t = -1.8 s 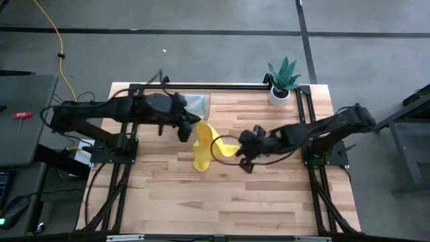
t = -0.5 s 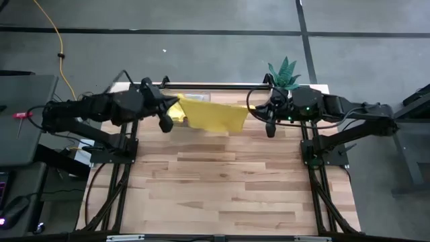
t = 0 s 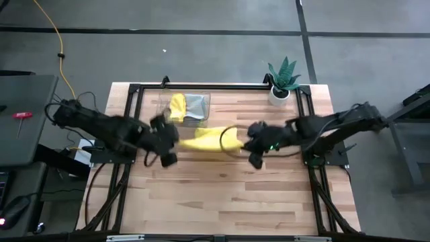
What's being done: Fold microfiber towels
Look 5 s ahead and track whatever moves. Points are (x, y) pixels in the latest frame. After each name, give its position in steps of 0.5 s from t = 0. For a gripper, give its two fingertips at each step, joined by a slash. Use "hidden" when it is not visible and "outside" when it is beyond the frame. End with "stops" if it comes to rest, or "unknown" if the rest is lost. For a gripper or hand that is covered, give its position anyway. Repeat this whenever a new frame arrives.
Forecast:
yellow microfiber towel: (212, 140) (214, 161) (215, 170) (217, 173) (219, 176) stops
robot's left gripper: (178, 138)/(178, 138) (173, 187)/(173, 187) (172, 203)/(172, 203) (173, 204)/(173, 204) (182, 182)/(182, 187) (195, 170)/(196, 176) (195, 160)/(197, 164) (194, 164)/(194, 164) (194, 164)/(194, 164) (193, 163)/(193, 163) (199, 144)/(199, 144)
robot's right gripper: (241, 147)/(241, 147) (241, 192)/(241, 192) (252, 205)/(252, 204) (253, 212)/(253, 212) (267, 215)/(266, 205) (240, 172)/(242, 166) (222, 149)/(223, 145) (223, 149)/(223, 149) (241, 146)/(241, 146) (255, 134)/(255, 134) (238, 147)/(238, 147)

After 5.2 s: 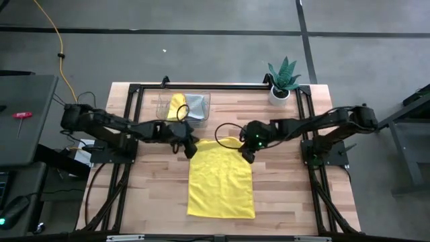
yellow microfiber towel: (221, 179) (221, 179) (221, 179) (221, 179) (221, 179) (221, 178) (221, 177) (221, 177) (221, 177) (220, 176) (217, 170)
robot's left gripper: (199, 141)/(199, 141) (197, 141)/(197, 141) (198, 135)/(198, 135) (194, 135)/(195, 137) (193, 138)/(196, 144) (193, 139)/(195, 141) (194, 141)/(194, 142) (195, 142)/(195, 142) (195, 142)/(195, 142) (195, 138)/(195, 138) (193, 132)/(193, 132)
robot's right gripper: (239, 151)/(239, 151) (238, 152)/(238, 152) (237, 147)/(237, 147) (237, 146)/(237, 146) (238, 146)/(238, 146) (240, 145)/(240, 145) (248, 151)/(249, 148) (246, 152)/(248, 143) (244, 146)/(246, 142) (246, 144)/(246, 144) (247, 136)/(247, 136)

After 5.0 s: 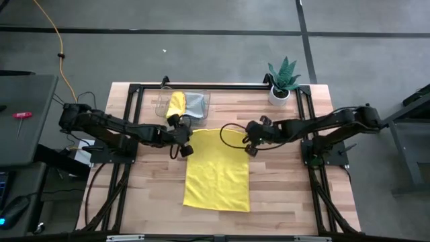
yellow microfiber towel: (217, 170) (217, 176) (217, 181) (216, 186) stops
robot's left gripper: (193, 132)/(193, 132) (188, 147)/(188, 147) (184, 170)/(184, 170) (183, 186)/(183, 186) (184, 194)/(184, 194) (184, 198)/(184, 198) (184, 199)/(184, 199) (185, 203)/(184, 207) (187, 203)/(185, 209) (197, 194)/(197, 195) (197, 210)/(197, 210)
robot's right gripper: (247, 136)/(247, 136) (247, 156)/(247, 156) (247, 173)/(247, 173) (247, 189)/(247, 189) (251, 197)/(251, 197) (250, 203)/(250, 203) (250, 203)/(250, 203) (250, 208)/(252, 201) (249, 206)/(249, 198) (244, 199)/(244, 198) (246, 204)/(246, 204)

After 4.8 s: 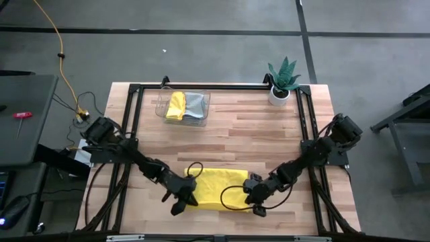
robot's left gripper: (197, 205)/(197, 205) (198, 213)/(198, 213) (204, 192)/(204, 192) (210, 202)/(210, 202) (209, 213)/(209, 213) (199, 181)/(199, 181) (182, 170)/(182, 170) (185, 167)/(185, 174) (188, 167)/(188, 175) (188, 170)/(188, 172) (188, 171)/(188, 171)
robot's right gripper: (246, 202)/(246, 202) (248, 205)/(248, 205) (248, 203)/(248, 203) (248, 202)/(248, 202) (248, 203)/(248, 203) (247, 182)/(247, 182) (245, 175)/(245, 175) (240, 171)/(243, 164) (240, 173)/(243, 165) (244, 177)/(246, 170) (245, 172)/(246, 170)

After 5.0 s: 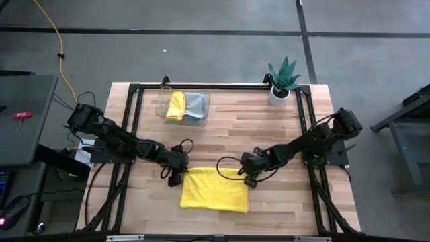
yellow microfiber towel: (215, 189) (216, 188) (215, 180) (215, 172) (215, 174) (215, 177) (215, 179) stops
robot's left gripper: (188, 171)/(188, 171) (188, 171)/(188, 171) (189, 166)/(189, 166) (190, 153)/(190, 153) (186, 163)/(186, 163) (184, 175)/(184, 175) (185, 185)/(185, 185) (185, 186)/(184, 188) (177, 183)/(175, 189) (180, 164)/(180, 169) (178, 164)/(179, 168)
robot's right gripper: (245, 172)/(246, 170) (246, 170)/(246, 170) (246, 165)/(246, 165) (246, 156)/(246, 156) (248, 170)/(248, 170) (247, 181)/(247, 181) (247, 185)/(247, 185) (247, 189)/(248, 186) (259, 189)/(262, 182) (260, 188)/(265, 185) (249, 179)/(254, 179)

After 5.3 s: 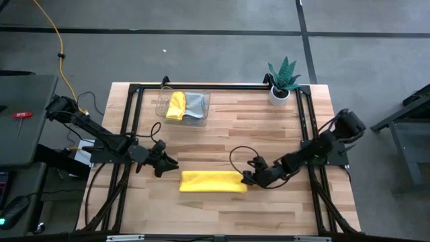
yellow microfiber towel: (213, 182) (213, 182) (226, 178) (250, 174) (258, 173) (252, 173) (249, 174) (245, 174) (242, 172) stops
robot's left gripper: (178, 164)/(178, 168) (177, 164)/(178, 168) (177, 163)/(178, 167) (178, 161)/(179, 164) (179, 156)/(180, 161) (196, 157)/(196, 158) (227, 172)/(227, 172) (230, 169)/(230, 169) (230, 167)/(230, 167) (230, 164)/(230, 164) (222, 149)/(222, 149)
robot's right gripper: (242, 181)/(248, 181) (237, 181)/(243, 181) (249, 180)/(249, 180) (286, 173)/(286, 173) (282, 170)/(282, 170) (272, 167)/(272, 167) (265, 165)/(265, 165) (254, 171)/(254, 171) (238, 170)/(238, 170) (237, 170)/(237, 170) (229, 168)/(234, 167)

